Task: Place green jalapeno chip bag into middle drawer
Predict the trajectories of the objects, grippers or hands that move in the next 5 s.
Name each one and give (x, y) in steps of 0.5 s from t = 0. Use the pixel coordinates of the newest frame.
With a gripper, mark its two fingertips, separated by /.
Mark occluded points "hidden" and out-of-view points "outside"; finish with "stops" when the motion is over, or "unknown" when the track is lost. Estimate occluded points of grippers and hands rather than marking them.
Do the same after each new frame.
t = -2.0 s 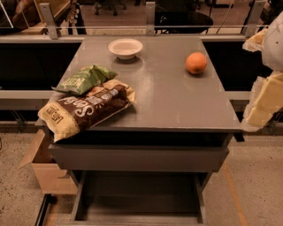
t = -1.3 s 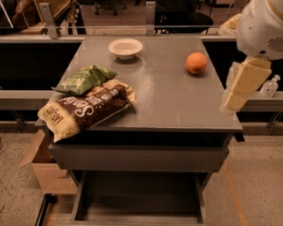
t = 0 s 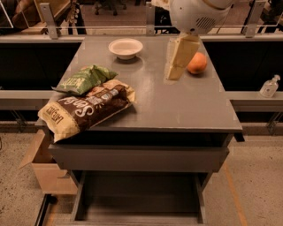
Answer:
robot gripper: (153, 3)/(169, 82) (126, 4)/(152, 73) (100, 5)/(134, 65) (83, 19)/(123, 71) (73, 36)/(117, 79) (68, 47)/(115, 84) (67, 43)/(114, 81) (60, 39)/(110, 78) (55, 40)/(104, 77) (55, 47)/(96, 78) (66, 65)/(84, 78)

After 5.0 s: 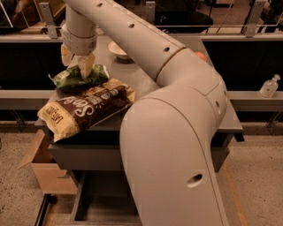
green jalapeno chip bag: (80, 78) (78, 74) (78, 74) (83, 66) (84, 64) (86, 70) (92, 84) (103, 119) (119, 147) (137, 172) (142, 180)
robot gripper: (66, 65)/(84, 78) (71, 67)/(77, 72) (72, 66)/(76, 69) (76, 56)/(81, 60) (77, 53)/(82, 57) (78, 59)/(83, 63) (82, 73)/(87, 78) (93, 107)/(98, 112) (111, 135)/(116, 141) (133, 161)/(136, 166) (140, 169)/(143, 174)

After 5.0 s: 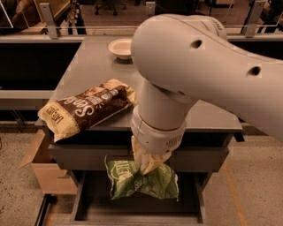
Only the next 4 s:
green jalapeno chip bag: (142, 180) (146, 189) (148, 196) (148, 196) (147, 200) (146, 202) (145, 201) (144, 203) (144, 211)
robot gripper: (140, 169)/(143, 174) (144, 180)/(147, 185) (146, 189)/(149, 193) (146, 190)/(149, 194) (146, 194)/(149, 199) (145, 198)/(148, 202) (144, 197)/(147, 201) (142, 193)/(148, 203) (137, 182)/(152, 210)

